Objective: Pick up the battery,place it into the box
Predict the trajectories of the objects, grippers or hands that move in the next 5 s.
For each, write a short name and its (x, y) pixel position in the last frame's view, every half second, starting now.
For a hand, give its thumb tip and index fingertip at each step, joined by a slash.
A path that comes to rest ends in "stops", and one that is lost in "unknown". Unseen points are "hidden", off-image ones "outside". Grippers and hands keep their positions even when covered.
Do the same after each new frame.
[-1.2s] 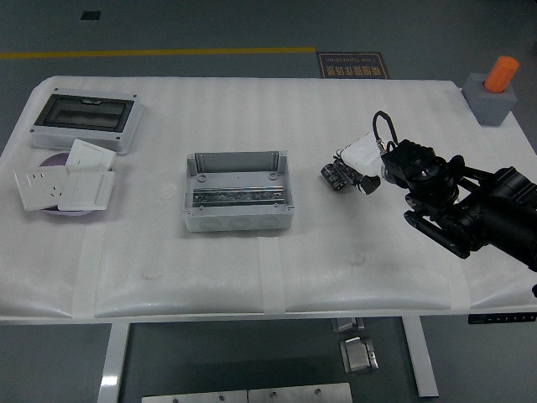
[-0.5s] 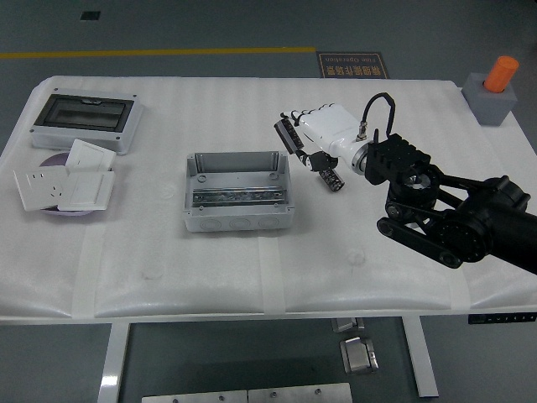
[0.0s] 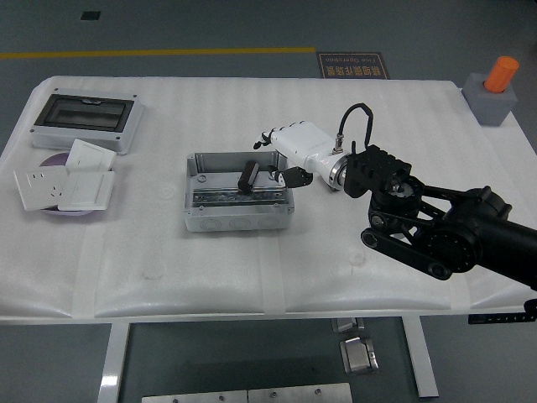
five-fingered robot hand: (269, 169)/(255, 147) (310, 194)/(303, 134) (331, 201)/(321, 144) (328, 195)/(313, 142) (333, 189)/(317, 156) (337, 190)/(321, 163) (341, 192)/(325, 167) (339, 199)/(322, 165) (340, 201)/(321, 163) (342, 196)/(323, 164) (345, 192)/(326, 168)
human hand on the left: outside outside outside outside (15, 79)/(13, 87) (37, 45)/(33, 51) (64, 3)/(58, 5) outside outside outside outside
human hand on the right: outside outside outside outside outside outside (202, 67)/(210, 78) (175, 64)/(187, 71) outside outside outside

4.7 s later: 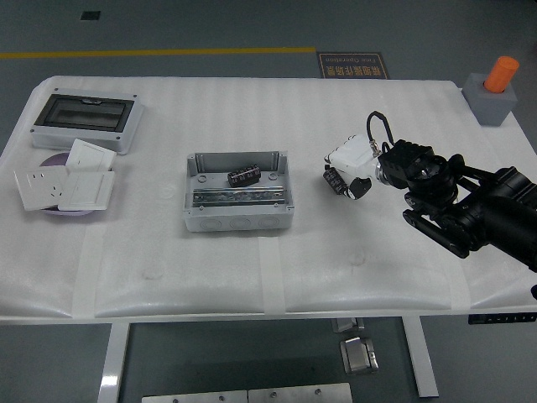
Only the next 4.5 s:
black cylindrical battery: (335, 181) (335, 181) (283, 163) (258, 164) (265, 180) stops
five-fingered robot hand: (345, 192)/(326, 167) (345, 192)/(326, 168) (292, 179)/(277, 147) (259, 161)/(260, 119) (269, 126)/(291, 82) (338, 61)/(364, 37) (462, 2)/(473, 0) (509, 2)/(487, 1) (512, 9)/(489, 4) (514, 7)/(491, 2)

